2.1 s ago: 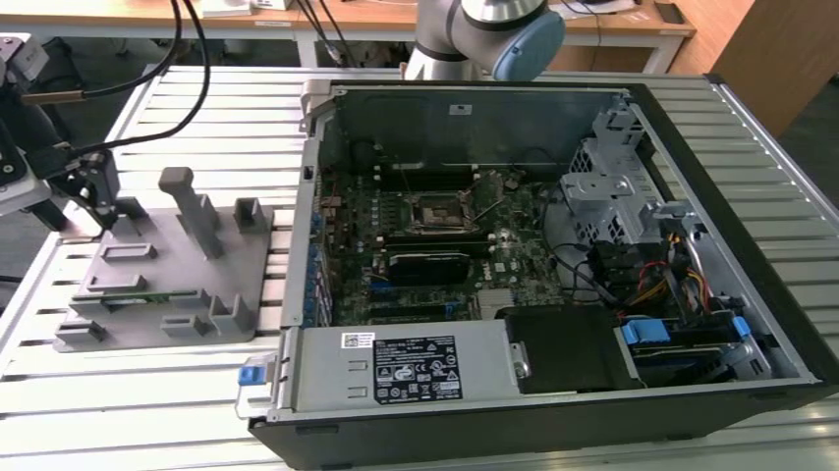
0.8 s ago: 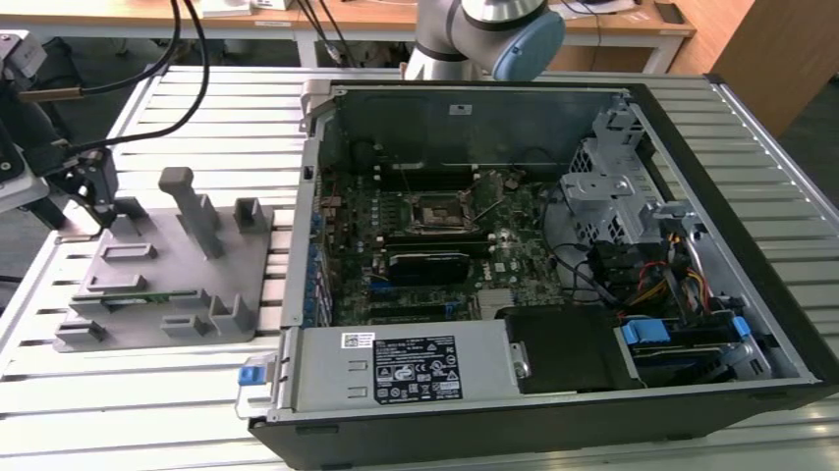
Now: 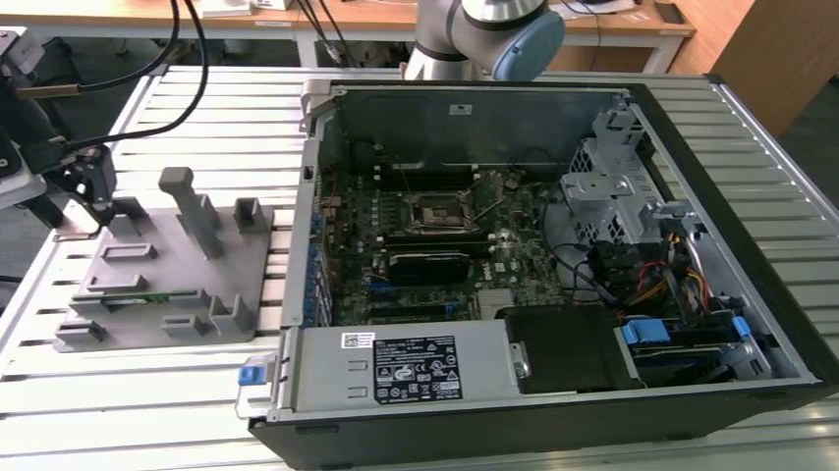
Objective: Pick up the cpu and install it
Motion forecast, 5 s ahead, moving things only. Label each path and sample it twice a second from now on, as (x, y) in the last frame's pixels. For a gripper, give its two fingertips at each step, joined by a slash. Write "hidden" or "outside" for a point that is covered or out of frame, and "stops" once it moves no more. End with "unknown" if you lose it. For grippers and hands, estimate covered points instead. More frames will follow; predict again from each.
square silver CPU chip: (77, 217) (77, 216) (76, 216) (74, 214) (73, 213) (71, 211) (69, 209) (68, 208) stops
gripper: (106, 230)/(63, 232) (106, 230)/(63, 232) (104, 228)/(61, 230) (104, 227)/(60, 229) (102, 224)/(58, 226) (99, 222)/(55, 223) (98, 220)/(54, 222) stops

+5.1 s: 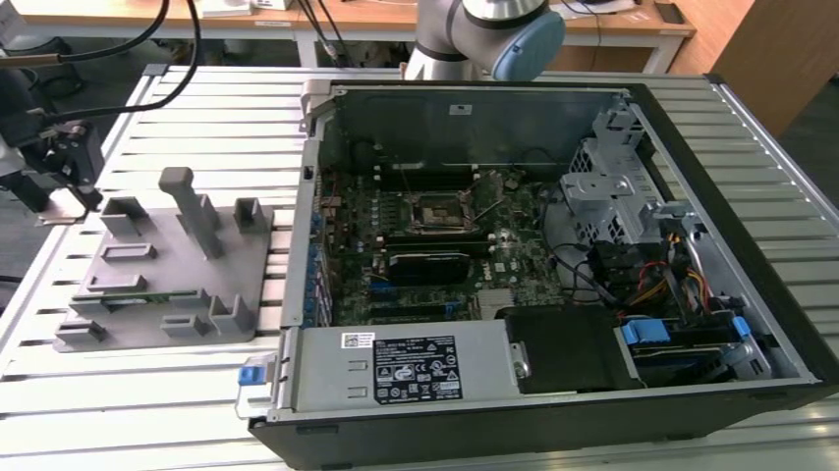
square silver CPU chip: (64, 204) (62, 202) (59, 201) (57, 198) (55, 196) (53, 194) (51, 192) (49, 191) stops
gripper: (94, 215)/(49, 216) (93, 212)/(47, 214) (91, 211)/(46, 212) (90, 209)/(44, 210) (88, 206)/(42, 208) (86, 204)/(40, 206) (84, 202)/(38, 203) (83, 200)/(36, 201) stops

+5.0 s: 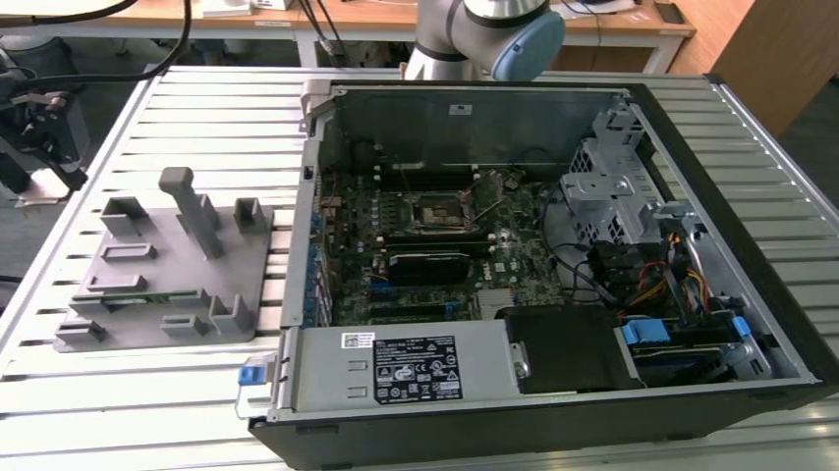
square silver CPU chip: (46, 186) (44, 184) (43, 183) (42, 182) (39, 179) (38, 178) (36, 176) (34, 174) stops
gripper: (80, 195)/(32, 197) (78, 194)/(31, 196) (77, 193)/(29, 194) (76, 191)/(28, 193) (75, 189)/(26, 191) (73, 187)/(24, 189) (72, 185)/(23, 187) (71, 184)/(22, 185) stops

